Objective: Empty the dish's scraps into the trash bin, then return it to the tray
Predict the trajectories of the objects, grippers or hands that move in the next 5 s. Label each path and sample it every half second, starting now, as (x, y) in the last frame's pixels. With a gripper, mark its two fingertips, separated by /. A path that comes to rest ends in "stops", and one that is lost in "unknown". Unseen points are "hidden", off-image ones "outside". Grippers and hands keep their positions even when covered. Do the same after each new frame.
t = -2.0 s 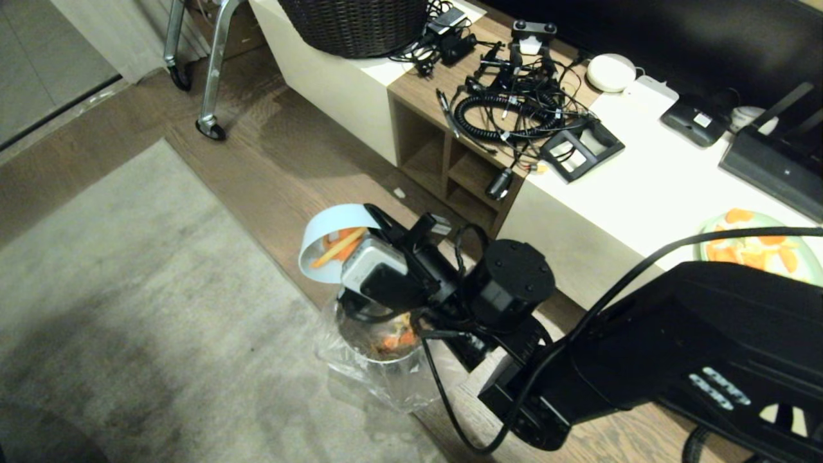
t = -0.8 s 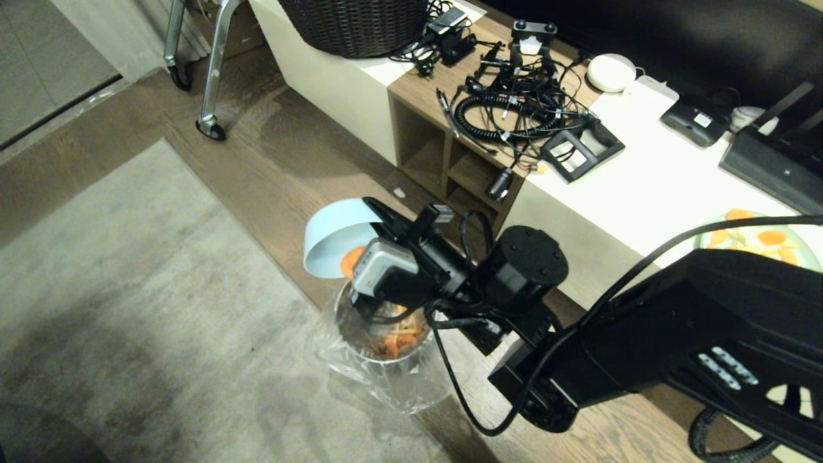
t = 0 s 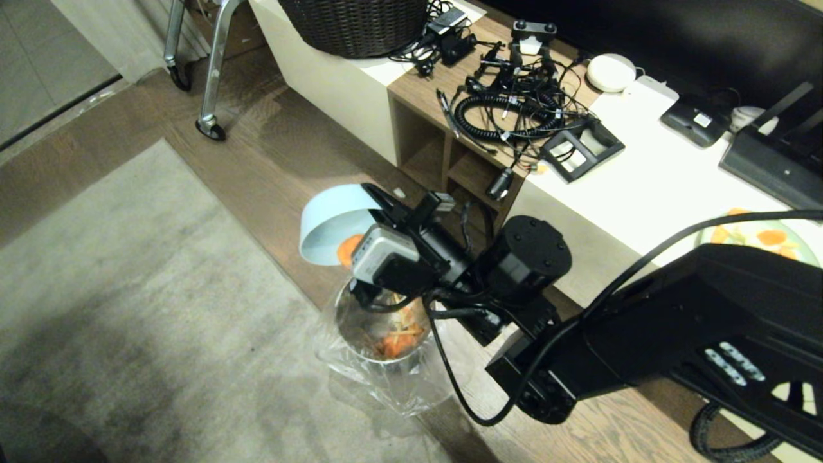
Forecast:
light blue bowl: (343, 225) (330, 217) (315, 211) (290, 227) (303, 221) (333, 199) (423, 196) (514, 255) (658, 326) (781, 404) (821, 451)
round orange peel piece: (354, 251) (341, 245) (325, 243) (318, 266) (377, 334) (387, 345) stops
robot's right gripper: (361, 189)/(363, 186) (345, 169)/(348, 166) (335, 170)/(338, 167) (304, 178)/(306, 174) (319, 174)/(321, 170) (345, 162)/(347, 159) (446, 151)/(448, 149) (536, 232)/(539, 231) (686, 319)/(689, 319) outside outside

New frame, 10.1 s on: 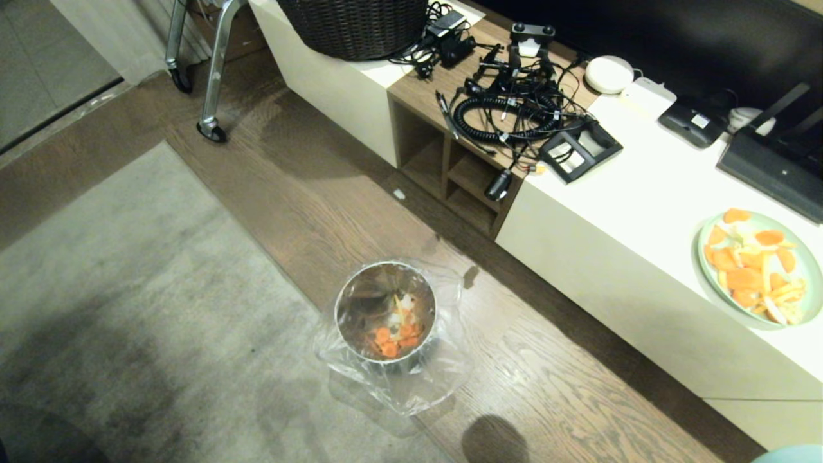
round orange peel piece: (387, 345) (387, 349) (387, 363) (391, 374) (394, 386) (397, 397) (397, 402) (397, 404) hidden hidden hidden
orange and yellow peel strips: (406, 334) (406, 339) (406, 352) (406, 365) (406, 378) (406, 391) (406, 396) (406, 397) (406, 381) hidden hidden

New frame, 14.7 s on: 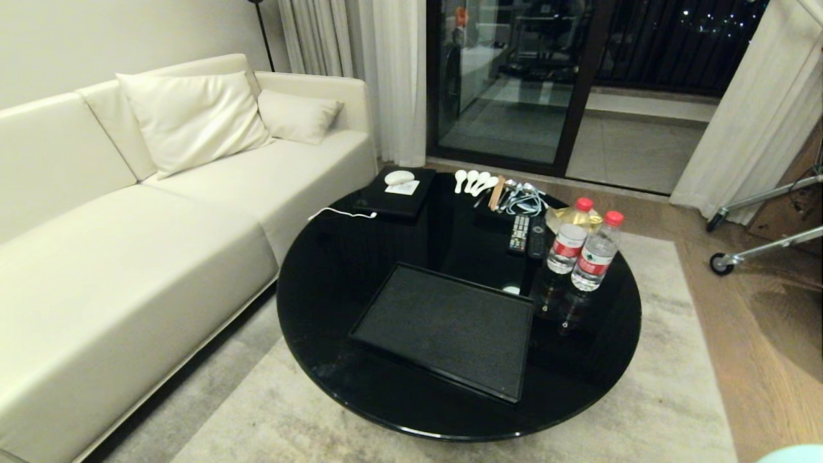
light blue bowl: (808, 462) (808, 462) (808, 462) (808, 462) (808, 462) (808, 462) (808, 462) (807, 458) (754, 376) (671, 296) (527, 315)
robot's right gripper: outside outside outside outside outside outside outside outside outside (680, 261)/(682, 260) (534, 305)/(536, 304)

